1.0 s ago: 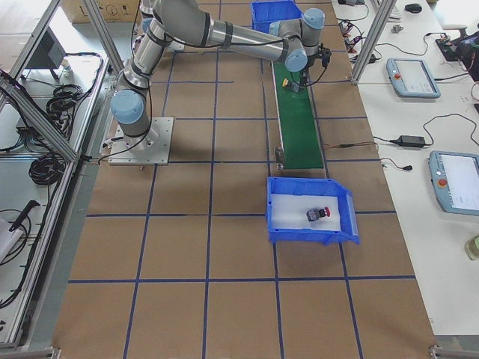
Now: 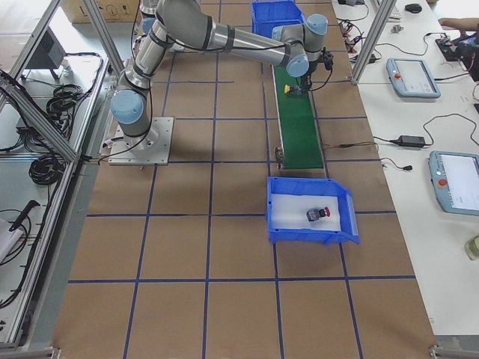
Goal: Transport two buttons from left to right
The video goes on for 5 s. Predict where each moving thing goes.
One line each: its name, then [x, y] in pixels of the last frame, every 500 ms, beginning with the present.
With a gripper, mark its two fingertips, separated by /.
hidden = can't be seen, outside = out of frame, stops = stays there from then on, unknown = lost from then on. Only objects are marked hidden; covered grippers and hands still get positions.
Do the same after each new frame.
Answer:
yellow-capped push button: [293, 90] [295, 105] [296, 121] [301, 140] [309, 163] [316, 185] [320, 196] [323, 206] stops
robot's right gripper: [302, 87]/[303, 92] [306, 92]/[308, 97] [307, 111]/[310, 117] [306, 138]/[310, 145] [315, 159]/[319, 166] [327, 179]/[332, 186] [332, 195]/[337, 202] [333, 198]/[338, 206] [333, 201]/[338, 208] [333, 201]/[337, 208] [331, 195]/[340, 210]

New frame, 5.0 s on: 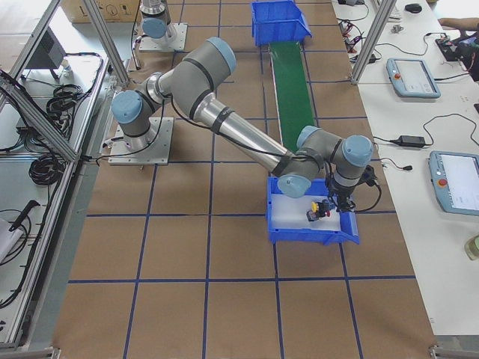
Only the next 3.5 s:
robot's right gripper: [331, 196]/[340, 209] [331, 193]/[341, 210] [332, 183]/[343, 202] [329, 140]/[344, 158] [333, 94]/[342, 111] [315, 62]/[317, 77] [288, 47]/[291, 62] [272, 41]/[274, 57]

